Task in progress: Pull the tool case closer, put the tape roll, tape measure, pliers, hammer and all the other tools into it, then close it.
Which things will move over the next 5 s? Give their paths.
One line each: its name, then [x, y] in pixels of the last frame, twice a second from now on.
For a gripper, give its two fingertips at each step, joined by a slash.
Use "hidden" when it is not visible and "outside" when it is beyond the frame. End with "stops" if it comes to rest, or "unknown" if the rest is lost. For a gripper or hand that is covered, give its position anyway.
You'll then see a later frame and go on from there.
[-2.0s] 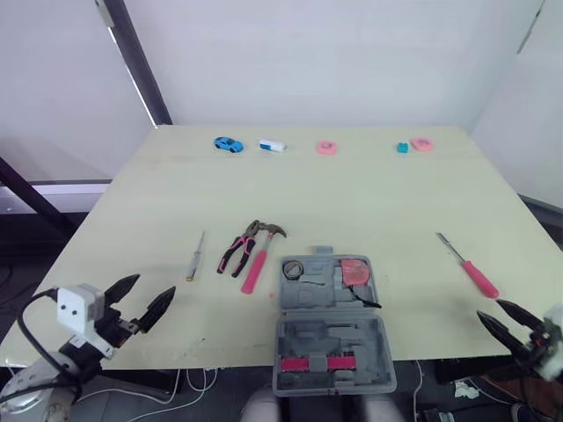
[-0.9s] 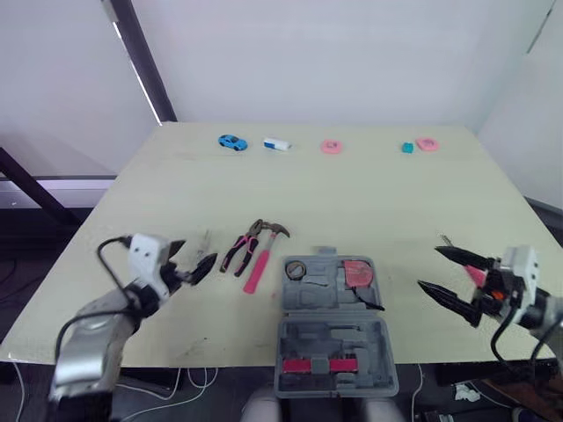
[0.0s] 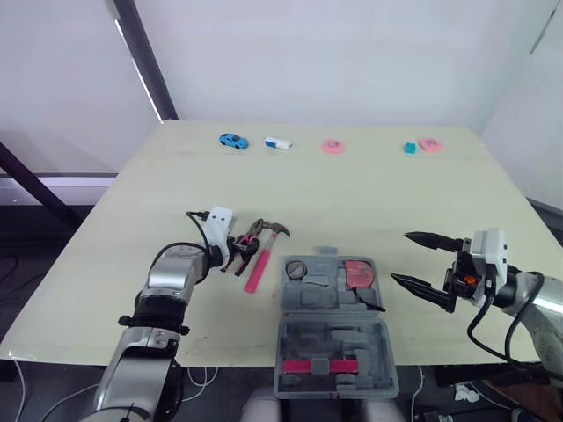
pink and black pliers: [241, 248] [245, 246] [244, 244] [220, 257] [255, 258] [301, 258] [321, 261] [323, 264] [326, 266] [332, 271] [327, 280]
left gripper: [231, 239]/[258, 245] [237, 239]/[259, 244] [239, 237]/[255, 241] [221, 245]/[236, 252] [257, 245]/[270, 262] [308, 246]/[312, 265] [329, 251]/[331, 271] [327, 248]/[327, 274] [318, 238]/[316, 276] [273, 253]/[270, 294] [243, 263]/[240, 306]
right gripper: [404, 234]/[391, 274] [398, 235]/[385, 275] [390, 236]/[376, 275] [384, 234]/[373, 277] [367, 235]/[360, 277] [354, 239]/[348, 279] [340, 247]/[336, 276] [340, 257]/[339, 272] [343, 258]/[343, 274] [350, 265]/[349, 279] [342, 274]/[341, 285]

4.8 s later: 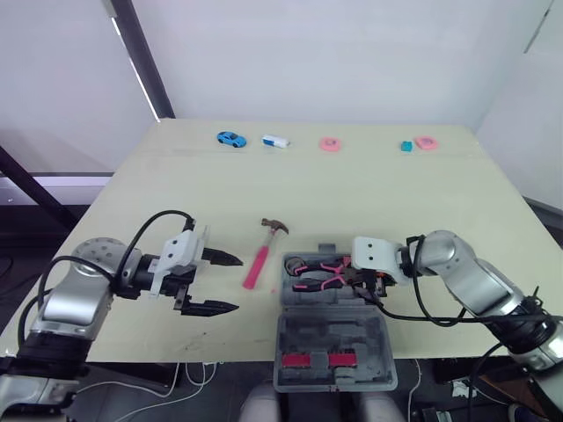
pink and black pliers: [332, 276] [321, 287] [320, 292] stops
left gripper: [243, 264]/[239, 307] [244, 261]/[240, 305] [245, 258]/[242, 302] [246, 258]/[244, 302] [247, 258]/[245, 302] [249, 263]/[246, 306] [250, 254]/[255, 296] [215, 254]/[236, 282] [157, 286]/[188, 302] [134, 299]/[167, 314] [176, 289]/[200, 314]
right gripper: [347, 270]/[346, 281] [334, 280]/[334, 289] [333, 288]/[333, 298] [327, 284]/[327, 292] [321, 279]/[322, 285] [322, 281]/[322, 286] [324, 280]/[325, 284] [393, 258]/[393, 262] [494, 292]/[473, 300] [535, 307]/[502, 318] [486, 287]/[462, 308]

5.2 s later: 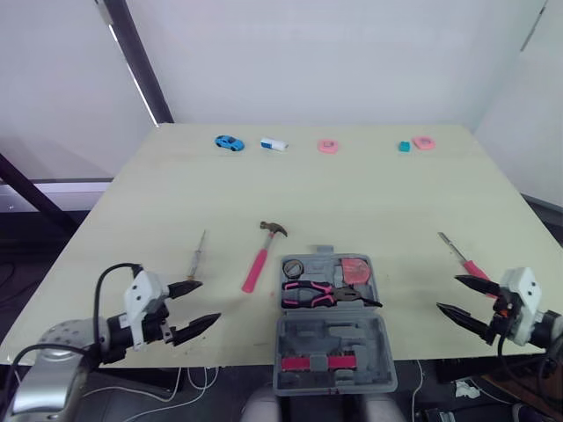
pink and black pliers: [319, 294] [319, 294] [319, 294] [319, 294] [319, 294] [325, 290] [321, 277] [321, 268] [321, 261] stops
grey tool case: [332, 324] [332, 324] [332, 324] [332, 324] [331, 324] [333, 320] [329, 303] [330, 292] [330, 284] stops
left gripper: [202, 283]/[221, 313] [246, 310]/[247, 314] [266, 313]/[266, 316] [274, 312]/[274, 316] [284, 310]/[284, 313] [289, 303]/[289, 306] [288, 290]/[288, 293] [289, 281]/[289, 283] [289, 274]/[289, 277] stops
right gripper: [455, 277]/[436, 303] [399, 306]/[399, 309] [381, 308]/[381, 311] [376, 309]/[376, 313] [372, 310]/[372, 314] [376, 310]/[376, 314] [369, 295]/[369, 298] [368, 284]/[368, 287] [367, 276]/[367, 278] [367, 273]/[367, 275] [365, 271]/[365, 273]

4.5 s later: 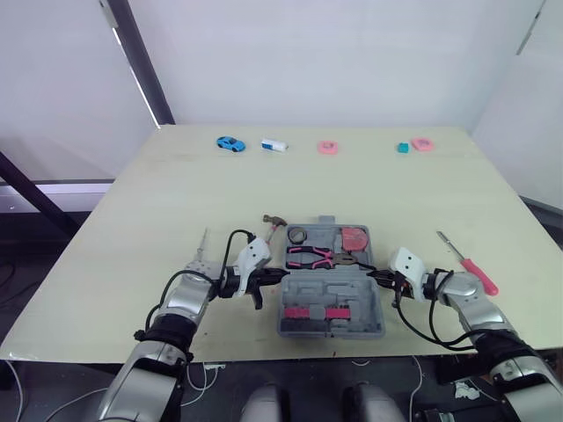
left gripper: [289, 272]/[289, 274] [288, 272]/[288, 275] [286, 273]/[286, 276] [284, 274]/[284, 276] [284, 274]/[284, 277] [284, 274]/[284, 277] [284, 274]/[284, 277] [285, 274]/[285, 277] [275, 270]/[275, 273] [232, 275]/[242, 280] [153, 299]/[185, 308]
right gripper: [367, 273]/[367, 275] [365, 271]/[365, 273] [363, 269]/[363, 271] [362, 268]/[362, 270] [362, 270]/[362, 273] [362, 270]/[362, 273] [362, 270]/[362, 273] [369, 271]/[369, 274] [389, 268]/[389, 270] [437, 273]/[429, 278] [513, 295]/[484, 306]

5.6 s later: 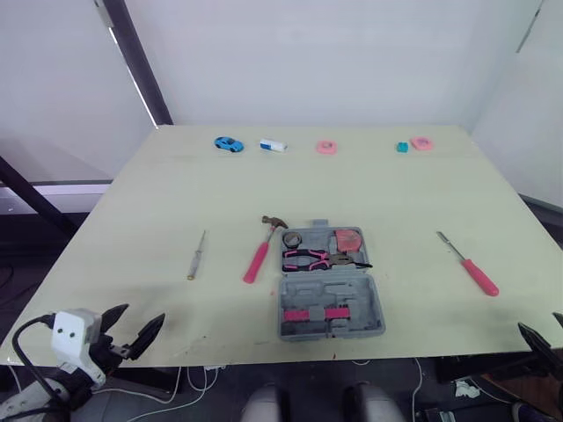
clear tester screwdriver: [196, 256] [196, 256] [196, 256] [196, 256] [201, 253] [208, 248] [236, 246] [280, 260] [317, 272] [323, 279] [322, 280]
left gripper: [128, 304]/[165, 313] [145, 277]/[182, 280] [171, 247]/[207, 247] [188, 250]/[222, 250] [198, 251]/[206, 252] [206, 246]/[212, 248] [236, 243]/[240, 248] [280, 257]/[282, 263] [316, 270]/[317, 277] [322, 276]/[322, 282] [326, 277]/[326, 284]
right gripper: [552, 312]/[518, 323] [501, 279]/[475, 301] [418, 240]/[410, 280] [391, 225]/[386, 271] [384, 223]/[381, 270] [380, 224]/[378, 272] [385, 228]/[382, 275] [399, 234]/[394, 278] [411, 239]/[403, 281] [413, 241]/[404, 283] [412, 247]/[403, 288]

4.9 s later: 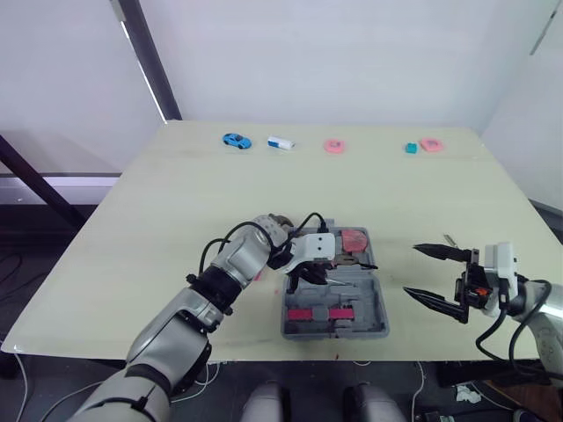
left gripper: [326, 277]/[326, 283] [326, 280]/[326, 288] [327, 283]/[327, 287] [333, 273]/[332, 276] [325, 277]/[325, 280] [322, 284]/[322, 288] [297, 255]/[297, 259] [230, 259]/[244, 268] [163, 289]/[194, 303] [165, 285]/[198, 295] [203, 249]/[235, 259]
right gripper: [413, 246]/[403, 288] [411, 249]/[402, 291] [411, 251]/[402, 292] [408, 250]/[399, 290] [408, 248]/[399, 289] [408, 251]/[399, 292] [426, 248]/[412, 282] [474, 269]/[451, 292] [524, 296]/[493, 311] [526, 291]/[495, 308] [462, 257]/[443, 288]

